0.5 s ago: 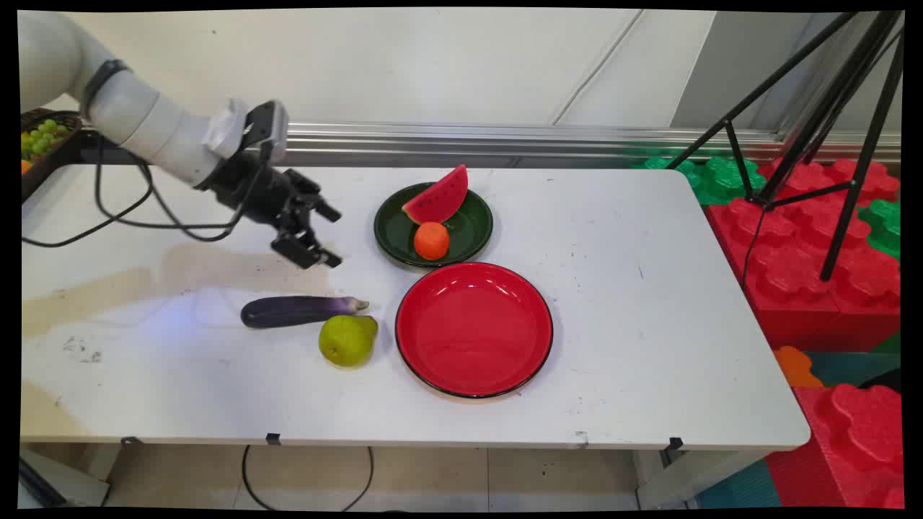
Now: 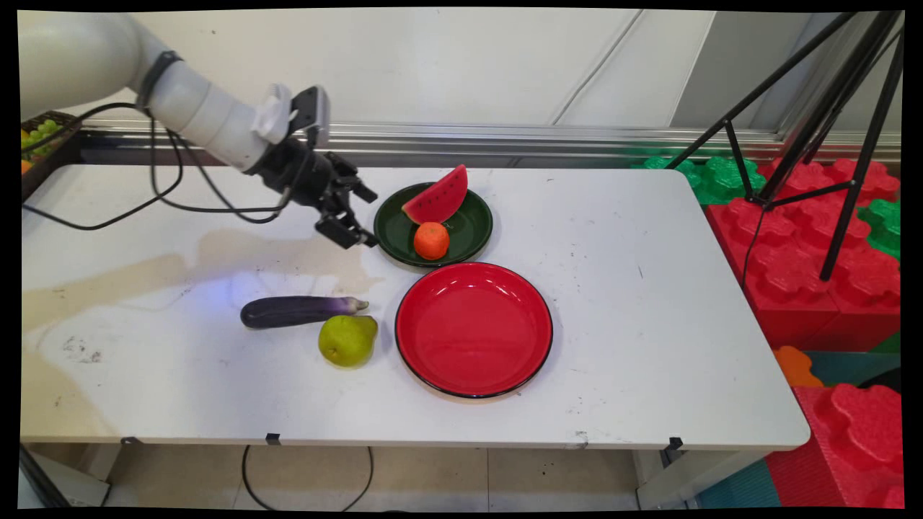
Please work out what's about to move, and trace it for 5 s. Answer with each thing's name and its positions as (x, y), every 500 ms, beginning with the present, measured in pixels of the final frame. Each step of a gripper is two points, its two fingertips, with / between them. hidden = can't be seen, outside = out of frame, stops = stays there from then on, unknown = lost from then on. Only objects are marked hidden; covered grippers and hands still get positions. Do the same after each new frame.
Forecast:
orange fruit: (431, 241) (431, 241) (431, 241) (431, 241) (433, 238) (435, 238) (433, 232) (409, 229) (381, 227) (355, 228) (334, 246)
black robot gripper: (375, 242)/(375, 199) (397, 246)/(395, 204) (418, 251)/(415, 210) (431, 254)/(429, 213) (437, 252)/(436, 213) (444, 252)/(441, 223) (440, 246)/(439, 217) (416, 243)/(415, 214) (389, 241)/(388, 211) (363, 243)/(362, 213) (342, 262)/(341, 231)

